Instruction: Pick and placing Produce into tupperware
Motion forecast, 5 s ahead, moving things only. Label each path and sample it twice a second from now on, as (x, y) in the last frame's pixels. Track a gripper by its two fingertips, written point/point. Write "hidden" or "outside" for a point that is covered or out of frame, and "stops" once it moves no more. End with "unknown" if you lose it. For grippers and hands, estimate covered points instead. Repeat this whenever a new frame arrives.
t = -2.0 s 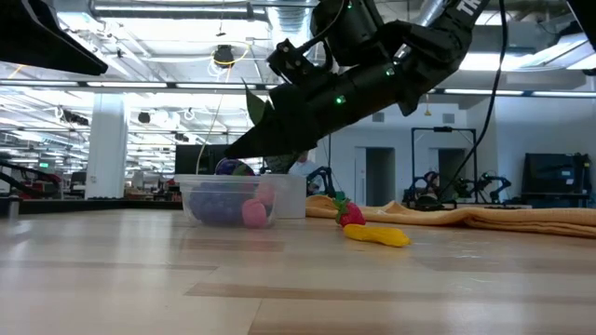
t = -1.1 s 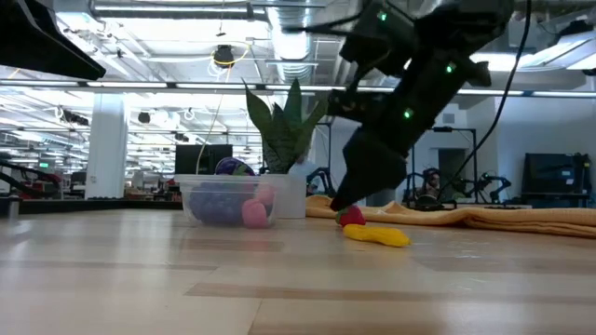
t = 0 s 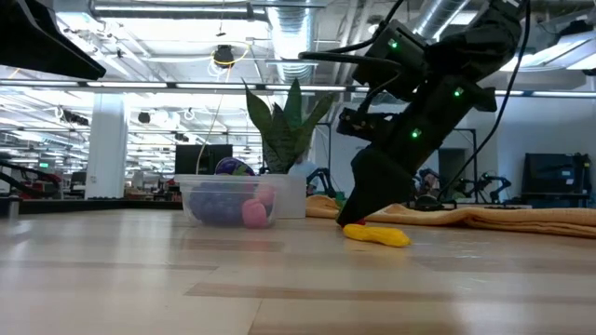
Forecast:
red toy strawberry: (350, 214) (350, 214) (350, 214) (350, 214) (347, 212) (340, 203) (322, 168) (300, 125) (288, 114) (280, 123) (262, 146)
robot's right gripper: (340, 223)/(346, 216) (341, 222)/(345, 217) (339, 222)/(343, 217) (338, 223)/(343, 217) (339, 223)/(343, 218) (328, 213)/(332, 209) (320, 185)/(323, 182) (291, 121)/(294, 122) (281, 106)/(285, 108) (270, 129)/(276, 130) (249, 147)/(256, 147)

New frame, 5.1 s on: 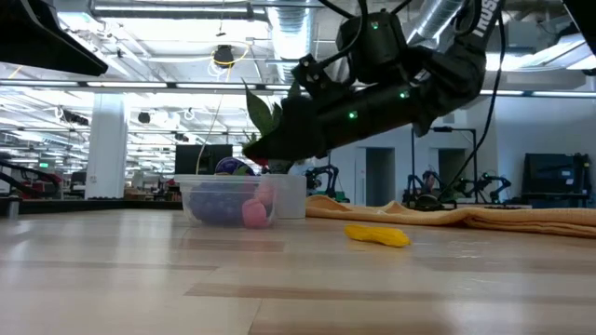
red toy strawberry: (258, 151) (264, 169) (265, 175) stops
robot's left gripper: (106, 68)/(99, 72) (106, 68)/(99, 72) (106, 68)/(99, 73) (106, 69)/(98, 73) (106, 68)/(99, 72) (119, 68)/(116, 74) (126, 72)/(127, 80) stops
robot's right gripper: (246, 152)/(254, 152) (253, 169)/(260, 168) (248, 155)/(258, 154) (287, 115)/(293, 120) (360, 129)/(367, 136) (381, 186)/(396, 185) (378, 205)/(396, 207) (362, 216)/(384, 222) (363, 227)/(385, 230) (348, 244)/(372, 243) (351, 249)/(370, 245)

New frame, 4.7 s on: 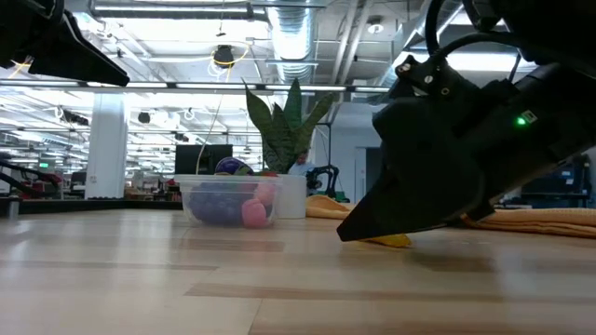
yellow toy squash: (377, 235) (377, 234) (377, 234) (378, 234) (367, 187) (339, 112) (300, 104) (277, 101) (262, 137) (247, 172) (237, 194)
robot's left gripper: (125, 75)/(126, 83) (125, 75)/(126, 83) (126, 75)/(126, 83) (125, 77)/(124, 85) (124, 78)/(124, 85) (124, 78)/(124, 85) (125, 78)/(125, 85) (123, 81)/(123, 87) (121, 85)/(120, 92) stops
robot's right gripper: (346, 247)/(371, 244) (355, 248)/(368, 246) (356, 248)/(366, 246) (356, 237)/(361, 235) (350, 195)/(352, 194) (322, 112)/(325, 112) (282, 101)/(285, 102) (256, 104)/(258, 105) (224, 139)/(226, 140) (222, 145)/(225, 145) (219, 145)/(226, 146)

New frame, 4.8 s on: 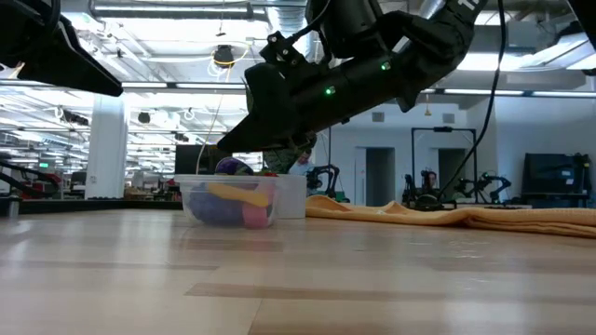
robot's left gripper: (120, 86)/(119, 93) (124, 79)/(124, 86) (134, 57)/(132, 72) (153, 21)/(162, 31) outside outside outside outside outside outside outside
robot's right gripper: (220, 145)/(226, 146) (218, 104)/(225, 105) (301, 26)/(303, 24) outside outside outside outside outside (421, 1)/(410, 9) (418, 26)/(409, 34) (418, 12)/(408, 19)

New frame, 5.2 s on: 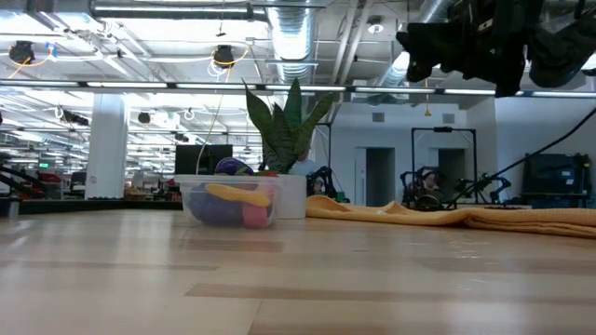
robot's left gripper: outside outside (147, 7)/outside (145, 6)/outside (145, 13)/(128, 4) (144, 13)/(126, 3) (143, 21)/(123, 11) (143, 28)/(122, 17) outside outside (140, 6)/outside
robot's right gripper: (407, 26)/(398, 33) (405, 17)/(396, 24) (407, 37)/(396, 43) outside/(479, 6) outside/(486, 6) (459, 36)/(447, 43) (460, 22)/(450, 31) outside/(489, 1) (503, 11)/(489, 21) (533, 34)/(510, 44) (523, 47)/(502, 57)

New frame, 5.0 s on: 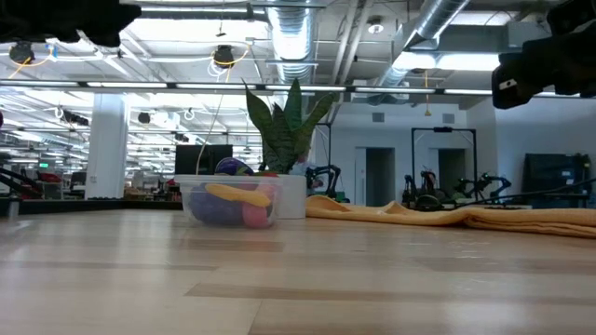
robot's left gripper: (140, 6)/outside outside outside (128, 3)/outside (154, 59)/(133, 51) (154, 71)/(132, 64) (157, 79)/(139, 72) stops
robot's right gripper: (523, 47)/(502, 57) (522, 43)/(502, 53) (523, 43)/(502, 53) (524, 51)/(502, 61) (494, 58)/(480, 68) (495, 69)/(481, 77) stops

